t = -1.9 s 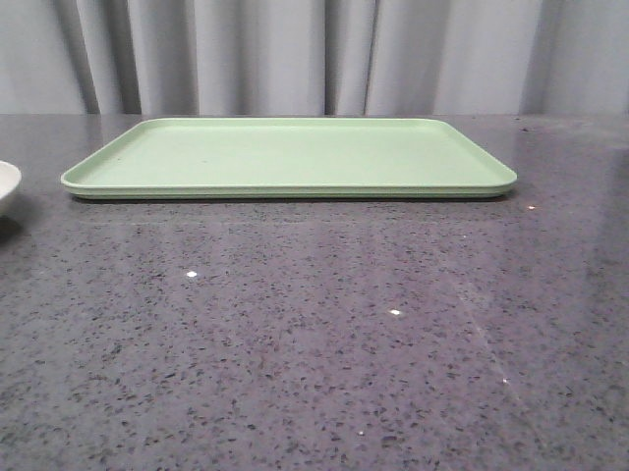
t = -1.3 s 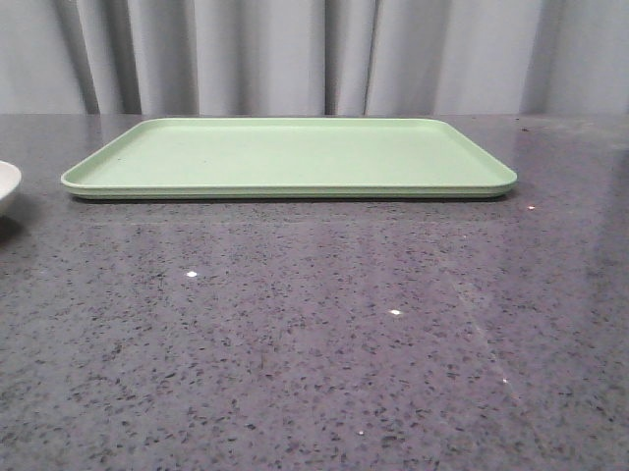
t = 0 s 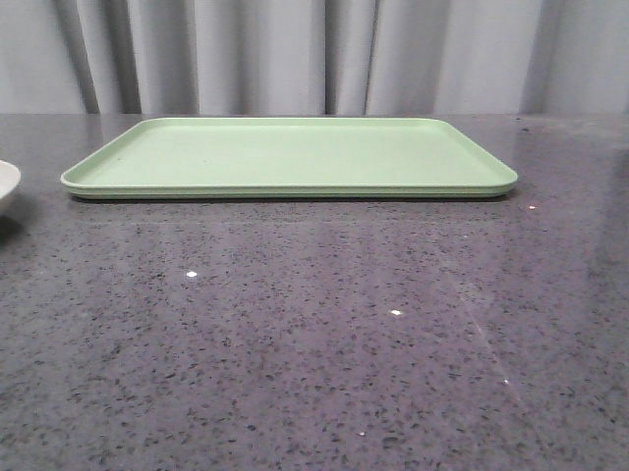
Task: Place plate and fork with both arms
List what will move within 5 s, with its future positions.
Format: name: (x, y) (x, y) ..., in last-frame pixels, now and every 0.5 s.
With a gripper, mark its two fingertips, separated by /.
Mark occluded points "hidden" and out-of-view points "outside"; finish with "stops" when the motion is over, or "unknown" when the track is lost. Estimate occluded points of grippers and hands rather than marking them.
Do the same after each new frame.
pale pink plate: (8, 184) (8, 184) (8, 184) (8, 184) (8, 184) (8, 184) (7, 184) (4, 181) (7, 184) (25, 196) (63, 161)
yellow fork: hidden hidden hidden hidden hidden hidden hidden hidden hidden (14, 188) (68, 158)

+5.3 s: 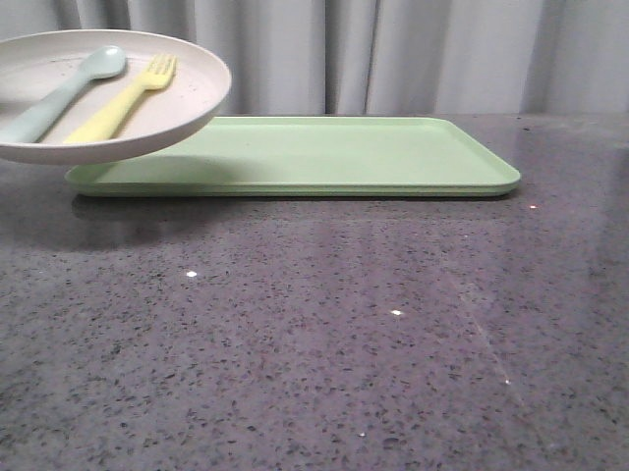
pale pink plate: (98, 96) (236, 90) (266, 109) (296, 127) (302, 137) (303, 145) stops
yellow fork: (122, 103) (269, 92) (295, 111) (321, 130) (327, 137) stops
light blue spoon: (63, 95) (221, 87) (249, 107) (277, 126) (284, 134) (284, 140) stops
robot's left gripper: outside (137, 86)/(140, 85) (209, 113)/(212, 111) (208, 131)/(210, 130) (203, 139)/(213, 133) (186, 133)/(206, 123) (70, 39)/(97, 31) outside outside stops
robot's right gripper: outside outside outside outside outside outside outside outside outside outside (319, 59)/(371, 63)

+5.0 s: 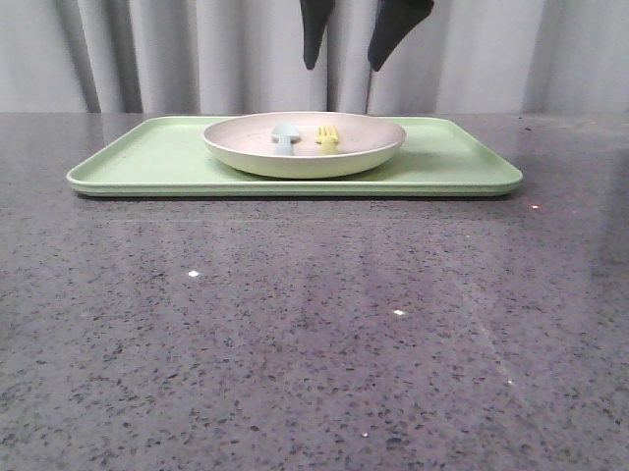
yellow fork: (327, 142) (327, 142) (327, 142) (330, 144) (335, 115) (377, 115) (420, 116) (442, 123) (435, 142) (439, 151) (439, 151)
robot's right gripper: (319, 59)/(371, 63) (312, 121)/(362, 123) (312, 150)/(360, 151) (327, 150)/(346, 150) (327, 116)/(346, 117) (383, 75)/(402, 76) (431, 91)/(450, 91) (437, 122)/(457, 122) (427, 139)/(445, 139) (421, 138)/(451, 139) (429, 73)/(460, 75)

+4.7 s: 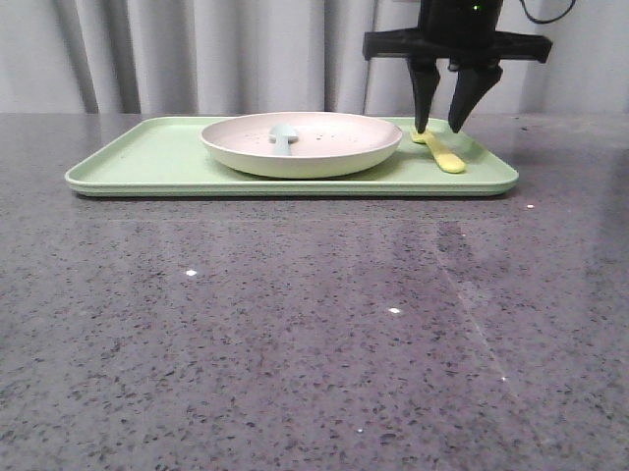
robot's right gripper: (423, 127)/(452, 128) (437, 47)/(470, 49) (516, 36)/(556, 38) outside outside outside stops

